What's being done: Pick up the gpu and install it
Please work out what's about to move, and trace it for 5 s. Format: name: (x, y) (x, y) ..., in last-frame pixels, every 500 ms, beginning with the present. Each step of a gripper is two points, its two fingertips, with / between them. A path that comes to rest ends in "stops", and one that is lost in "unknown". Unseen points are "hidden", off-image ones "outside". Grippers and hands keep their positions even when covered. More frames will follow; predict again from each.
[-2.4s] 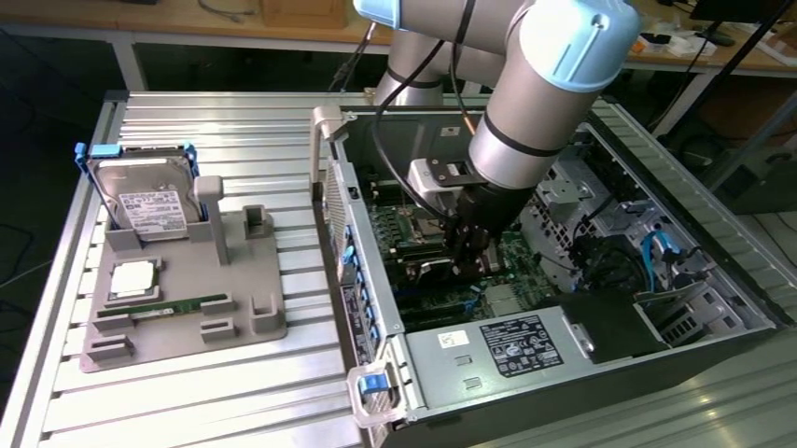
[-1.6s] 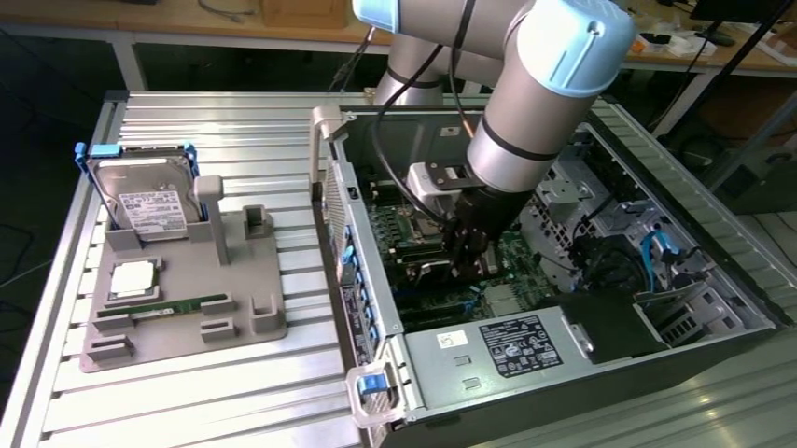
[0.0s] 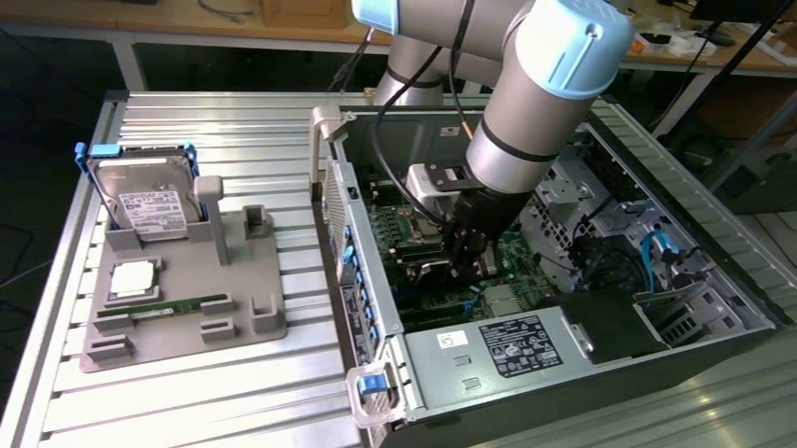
gripper: (425, 268)/(430, 279) (425, 268)/(430, 279) (425, 268)/(430, 279) (424, 265)/(430, 281) (423, 263)/(432, 283) (427, 250)/(436, 270) (430, 242)/(439, 262) (430, 242)/(439, 262) (428, 238)/(437, 258) (427, 236)/(431, 245) (428, 237)/(428, 238)

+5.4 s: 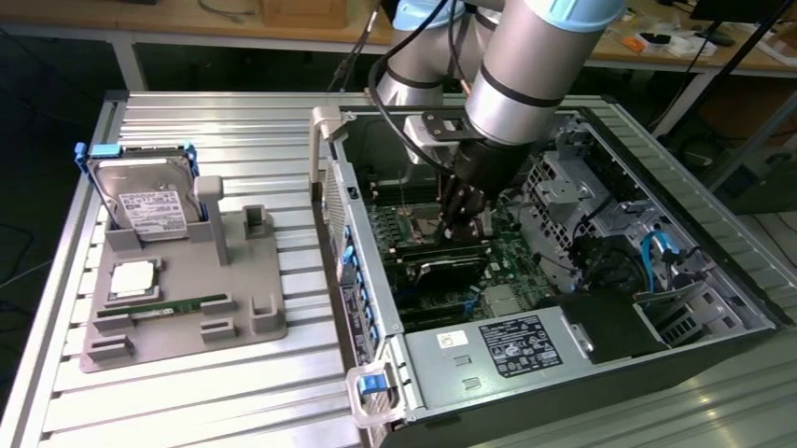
gripper: (420, 238)/(420, 239) (410, 239)/(411, 240) (410, 239)/(411, 240) (410, 239)/(411, 240) (397, 241)/(397, 242) (386, 243)/(386, 243) (380, 247)/(380, 247) (379, 247)/(379, 248) (371, 248)/(372, 249) (368, 251)/(368, 251) (371, 258)/(371, 258)

